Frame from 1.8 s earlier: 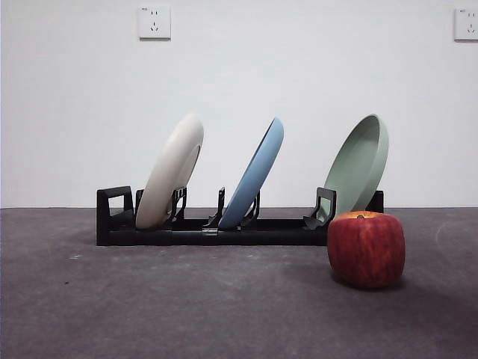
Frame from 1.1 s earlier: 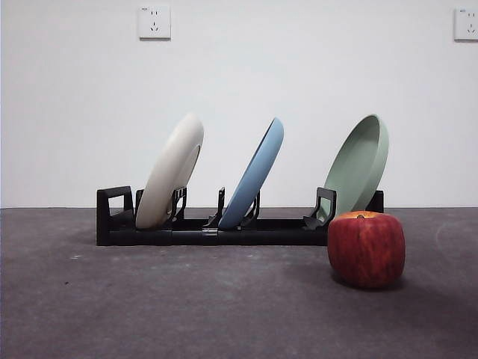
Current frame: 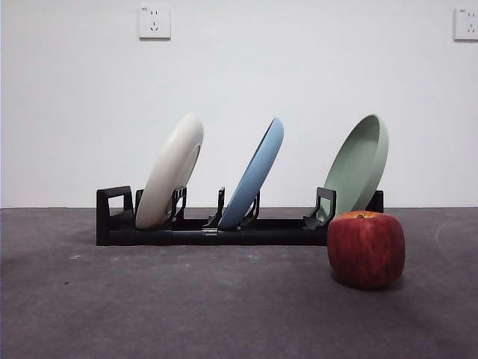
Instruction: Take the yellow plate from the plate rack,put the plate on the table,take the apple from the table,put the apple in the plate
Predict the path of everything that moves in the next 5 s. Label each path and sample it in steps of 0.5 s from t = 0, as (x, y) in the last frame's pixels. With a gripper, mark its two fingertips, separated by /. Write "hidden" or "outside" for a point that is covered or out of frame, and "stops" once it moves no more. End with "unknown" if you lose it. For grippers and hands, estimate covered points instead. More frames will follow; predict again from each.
pale yellow plate: (170, 171) (170, 171) (170, 171) (170, 171) (170, 171) (170, 171) (172, 161) (172, 126) (167, 62) (175, 68) (173, 165)
left gripper: outside outside (87, 44)/(99, 33) (129, 70)/(146, 56) (166, 105)/(187, 93) (181, 124)/(195, 118) (192, 108)/(196, 107) (199, 78)/(203, 77) outside outside (228, 144)/(233, 149)
right gripper: outside outside (404, 2)/(427, 20) (398, 6)/(427, 30) (394, 9)/(426, 37) (394, 10)/(427, 38) (394, 10)/(427, 38) (394, 10)/(427, 38) (399, 14)/(433, 41) (401, 16)/(436, 42) (401, 17)/(437, 42)

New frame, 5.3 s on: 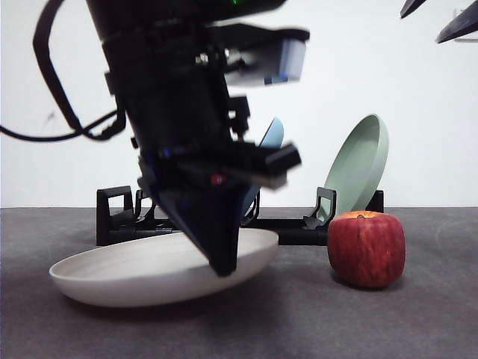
red apple: (366, 249) (366, 249) (366, 249) (366, 249) (361, 238) (251, 118) (183, 180) (175, 248) (169, 247) (159, 247) (161, 248)
left gripper: (221, 268)/(226, 275) (203, 246)/(243, 274) outside outside outside outside outside outside outside outside outside
right gripper: (401, 17)/(437, 42) (395, 19)/(432, 44) (325, 64)/(377, 88) (320, 246)/(380, 235) (326, 270)/(387, 243) (213, 133)/(279, 127) (139, 201)/(210, 189) (133, 275)/(203, 254) (127, 276)/(202, 257) (114, 232)/(200, 226) (173, 128)/(239, 135)

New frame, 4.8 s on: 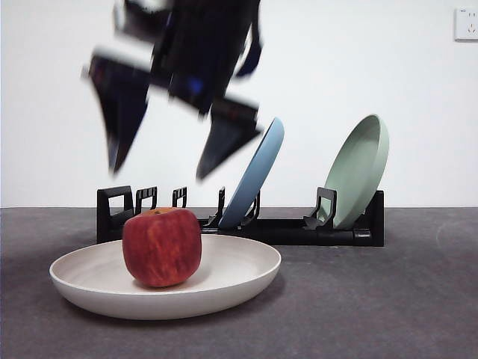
left gripper: outside outside outside (87, 32)/(90, 28) (22, 135)/(27, 129) (14, 128)/(19, 123) outside outside outside outside outside
right gripper: (114, 173)/(199, 179) (246, 73)/(288, 82) outside (379, 46)/(382, 50) (403, 166)/(406, 174) stops

